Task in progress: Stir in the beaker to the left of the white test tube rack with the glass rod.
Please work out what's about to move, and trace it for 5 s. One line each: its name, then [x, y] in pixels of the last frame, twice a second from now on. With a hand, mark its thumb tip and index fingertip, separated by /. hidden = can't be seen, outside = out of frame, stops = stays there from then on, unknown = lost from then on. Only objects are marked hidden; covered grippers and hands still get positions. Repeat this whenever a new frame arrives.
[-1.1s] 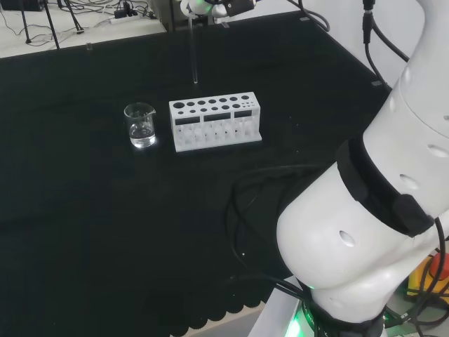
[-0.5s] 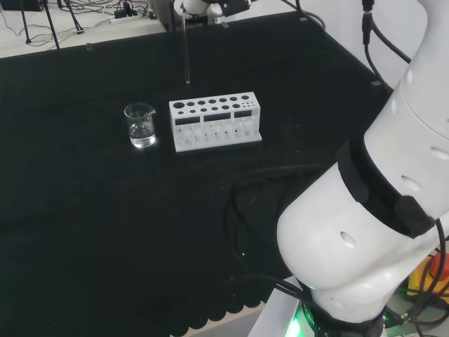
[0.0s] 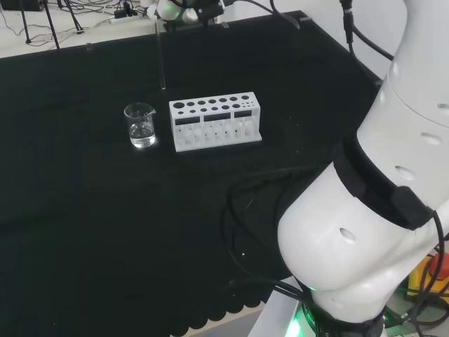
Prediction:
glass rod: [159, 51] [141, 56] [138, 67] [135, 78] [133, 87] [132, 95] [132, 99] [132, 101] [133, 103] [137, 97] [145, 99]
five-fingered robot hand: [159, 17]/[152, 13] [140, 22]/[133, 19] [137, 34]/[129, 31] [134, 46]/[126, 43] [132, 57]/[124, 53] [131, 65]/[123, 62] [131, 70]/[122, 67] [131, 72]/[123, 69] [132, 74]/[123, 71] [136, 69]/[128, 65] [144, 70]/[136, 67]

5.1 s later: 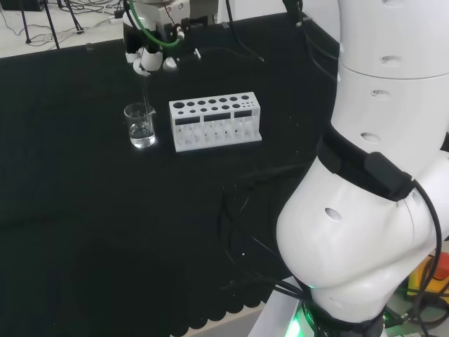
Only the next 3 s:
glass rod: [147, 100] [144, 97] [141, 95] [141, 94] [137, 95] [134, 94] [140, 93]
five-fingered robot hand: [146, 71]/[138, 67] [143, 68]/[135, 65] [140, 66]/[132, 63] [140, 65]/[131, 62] [136, 66]/[128, 63] [132, 65]/[123, 62] [138, 63]/[130, 60]

